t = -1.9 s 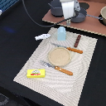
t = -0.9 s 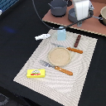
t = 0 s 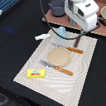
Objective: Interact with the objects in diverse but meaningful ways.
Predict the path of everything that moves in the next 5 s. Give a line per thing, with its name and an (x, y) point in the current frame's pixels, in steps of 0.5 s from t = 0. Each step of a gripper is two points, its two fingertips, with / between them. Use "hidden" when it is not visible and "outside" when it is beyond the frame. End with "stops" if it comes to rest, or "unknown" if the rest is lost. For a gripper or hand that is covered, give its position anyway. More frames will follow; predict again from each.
brown toy sausage: (78, 41) (78, 41) (78, 41) (78, 41) (78, 41) (77, 41) (76, 38) (74, 39) (70, 43) (66, 49) (63, 52)
gripper: (79, 28)/(76, 25) (82, 35)/(79, 32) (81, 37)/(78, 34) (79, 39)/(75, 37) (79, 40)/(75, 37) (79, 39)/(76, 37) (79, 37)/(75, 35) (78, 34)/(73, 32) (74, 41)/(68, 39) (70, 46)/(65, 43) (66, 50)/(62, 48)

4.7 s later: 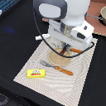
brown toy sausage: (64, 51) (62, 54) (61, 57) (62, 57) stops
gripper: (68, 47)/(64, 45) (65, 51)/(60, 49) (63, 54)/(59, 51) (67, 49)/(62, 46) (69, 40)/(63, 38) (61, 49)/(57, 45) (52, 59)/(50, 54) (43, 68)/(43, 63) (40, 75)/(40, 69) (40, 78)/(40, 72) (40, 77)/(40, 71)

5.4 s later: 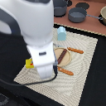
yellow butter box: (36, 63) (35, 53) (35, 46) (35, 47) (35, 50) stops
white toy fish: hidden hidden hidden (43, 37) (43, 37) (43, 37) (43, 37) (43, 37) (43, 37) (43, 36) (45, 33)
gripper: (41, 65)/(40, 59) (40, 52)/(38, 47) (40, 44)/(39, 41) (40, 45)/(38, 42) (38, 47)/(36, 44) (42, 41)/(40, 37) (47, 30)/(45, 27) (42, 31)/(40, 28) (40, 33)/(40, 29) (43, 32)/(43, 29) (45, 31)/(45, 28)

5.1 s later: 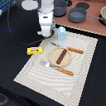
white toy fish: (45, 32) (45, 26) (40, 29) (33, 36) (29, 47) (29, 58) (32, 67) (35, 71) (35, 72) stops
gripper: (46, 31)/(46, 28) (46, 25)/(46, 22) (41, 25)/(41, 22) (35, 32)/(34, 29) (29, 45)/(29, 41) (29, 59)/(30, 54) (33, 69)/(35, 64) (33, 71)/(35, 66) (34, 65)/(36, 60) (48, 46)/(49, 42) (62, 31)/(61, 27)

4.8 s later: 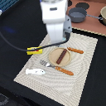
gripper: (57, 37)/(57, 32) (67, 25)/(66, 21) (67, 20)/(66, 17) (61, 24)/(61, 20) (64, 24)/(64, 21) (68, 22)/(68, 19) (66, 25)/(67, 21) (65, 27)/(66, 23) (65, 27)/(65, 24) (65, 28)/(64, 25) (63, 30)/(63, 27)

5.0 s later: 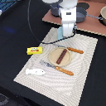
light blue milk carton: (62, 34) (62, 34) (62, 34) (59, 33) (52, 30) (46, 30) (42, 31) (42, 31) (42, 31) (42, 31) hidden
gripper: (63, 30)/(63, 27) (63, 31)/(62, 28) (63, 31)/(62, 28) (62, 30)/(62, 26) (54, 26)/(54, 23) (47, 27)/(46, 24) (43, 28)/(43, 25) (44, 24)/(44, 21) (45, 18)/(44, 15) (38, 25)/(37, 22) (34, 36)/(34, 32)

